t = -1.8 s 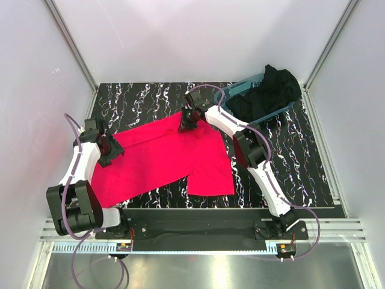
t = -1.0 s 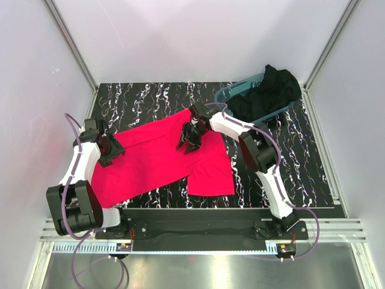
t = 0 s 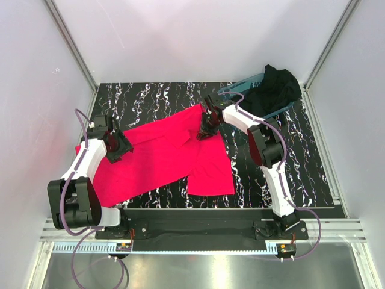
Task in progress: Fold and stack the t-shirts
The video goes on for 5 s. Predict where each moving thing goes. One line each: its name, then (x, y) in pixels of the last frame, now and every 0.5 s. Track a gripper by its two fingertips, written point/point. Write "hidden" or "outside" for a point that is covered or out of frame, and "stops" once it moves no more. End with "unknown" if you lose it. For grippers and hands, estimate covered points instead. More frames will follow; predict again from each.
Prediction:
robot's left gripper: (121, 159)/(132, 151) (121, 159)/(132, 151) (121, 159)/(132, 151) (121, 159)/(132, 151) (121, 160)/(131, 152) (120, 160)/(131, 153) (121, 162)/(131, 155) (121, 162)/(131, 155) (121, 162)/(131, 155) (117, 164)/(128, 157) (110, 163)/(123, 156)
robot's right gripper: (198, 139)/(200, 139) (197, 138)/(200, 139) (204, 134)/(204, 134) (210, 140)/(210, 140) (204, 136)/(209, 136) (173, 144)/(178, 142) (175, 147)/(180, 145) (177, 145)/(178, 145) (175, 147)/(175, 147) (175, 148)/(185, 145) (188, 131)/(199, 127)

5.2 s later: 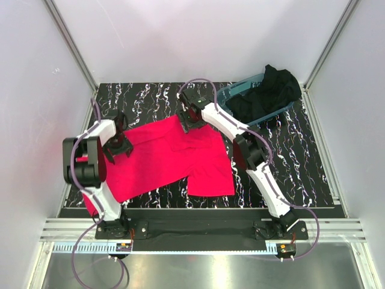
red t-shirt: (158, 159) (161, 149) stops
robot's left gripper: (114, 163)/(127, 156) (122, 138)/(133, 133) (108, 149)/(120, 141) (103, 186)/(110, 175) (104, 190)/(111, 179) (102, 190)/(108, 180) (102, 185)/(102, 185) (99, 188)/(99, 188) (99, 189)/(99, 189) (99, 188)/(99, 188) (94, 190)/(94, 190)
robot's right gripper: (188, 133)/(199, 128) (195, 123)/(205, 120) (192, 116)/(205, 113) (205, 157)/(214, 155) (204, 156)/(213, 155) (205, 157)/(214, 156) (218, 165)/(229, 167) (221, 182)/(231, 186) (218, 190)/(226, 193) (221, 190)/(221, 190) (232, 180)/(232, 180)

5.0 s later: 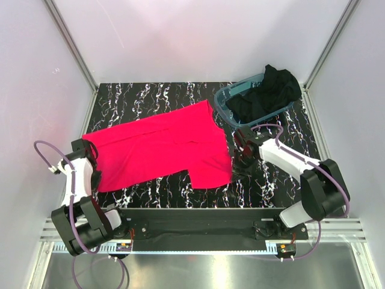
red t-shirt: (160, 148) (162, 152) (159, 149) (156, 145) (154, 142) stops
robot's left gripper: (94, 190)/(94, 190) (94, 195)/(94, 195) (88, 178)/(88, 178) (90, 166)/(90, 166) (89, 162)/(89, 162) (89, 160)/(89, 160) (89, 159)/(90, 158) (80, 156)/(88, 149) (91, 166)/(95, 162) (97, 171)/(101, 167) (96, 168)/(99, 164)
robot's right gripper: (232, 180)/(232, 180) (238, 186)/(238, 186) (216, 138)/(216, 138) (218, 112)/(218, 112) (214, 115)/(214, 115) (213, 110)/(213, 110) (208, 109)/(208, 109) (205, 101)/(208, 103) (209, 104)/(214, 106) (198, 136)/(206, 138) (197, 134)/(201, 136)

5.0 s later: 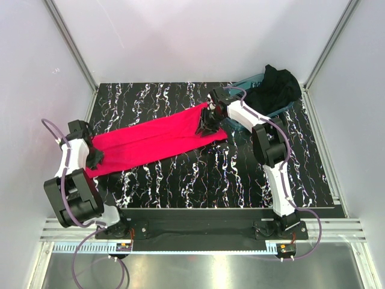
robot's left gripper: (96, 168)/(100, 164) (97, 162)/(100, 158) (102, 157)/(105, 153) (118, 148)/(125, 144) (162, 115)/(169, 112) (173, 111)/(178, 109) (178, 120)/(182, 119) (178, 120)/(178, 120) (169, 118)/(169, 118) (155, 114)/(171, 114) (183, 121)/(192, 130)
robot's right gripper: (197, 134)/(201, 136) (197, 137)/(200, 138) (173, 118)/(177, 119) (182, 122)/(190, 124) (208, 114)/(214, 115) (208, 116)/(213, 117) (208, 123)/(213, 125) (208, 128)/(209, 128) (210, 136)/(210, 136) (211, 125)/(221, 127) (231, 137)/(246, 138)

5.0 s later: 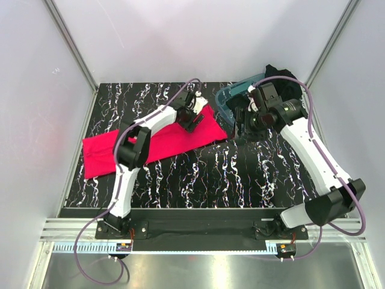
red t-shirt: (153, 141) (150, 136) (139, 134) (139, 134) (141, 135) (159, 144) (172, 150) (173, 151) (173, 151) (169, 149) (166, 147)
robot's left gripper: (184, 122)/(193, 130) (178, 113)/(187, 115) (151, 100)/(166, 97) (124, 154)/(125, 154) (129, 159)/(130, 159) (161, 162)/(161, 162) (208, 167)/(212, 167) (156, 159)/(163, 156) (136, 155)/(145, 149) (132, 167)/(140, 162) (132, 169)/(141, 163)
robot's right gripper: (232, 138)/(247, 140) (228, 139)/(243, 141) (222, 137)/(241, 139) (223, 141)/(242, 143) (226, 147)/(245, 149) (226, 146)/(245, 148) (231, 148)/(250, 151) (211, 151)/(229, 153) (186, 110)/(197, 112) (179, 116)/(181, 117) (165, 113)/(172, 116)

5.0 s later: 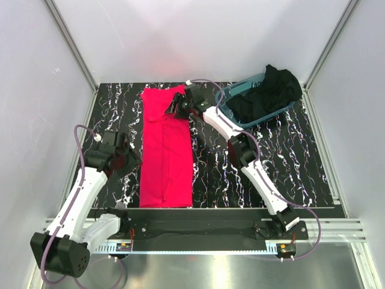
red t-shirt: (166, 147) (166, 147) (166, 147) (166, 147) (166, 147) (166, 147) (166, 144) (166, 134) (166, 127) (167, 124) (167, 123)
robot's left gripper: (132, 170)/(141, 163) (137, 194)/(145, 185) (130, 200)/(138, 189) (135, 206)/(141, 197) (138, 206)/(145, 196) (142, 204)/(144, 201) (141, 197)/(141, 197) (139, 169)/(139, 169) (145, 139)/(145, 139) (146, 131)/(146, 131) (147, 128)/(147, 128)
robot's right gripper: (165, 113)/(174, 117) (180, 126)/(196, 129) (197, 200)/(209, 202) (188, 197)/(198, 200) (184, 196)/(194, 200) (186, 200)/(193, 203) (185, 199)/(185, 199) (184, 157)/(184, 157) (183, 137)/(183, 137) (183, 131)/(183, 131) (184, 127)/(184, 127)

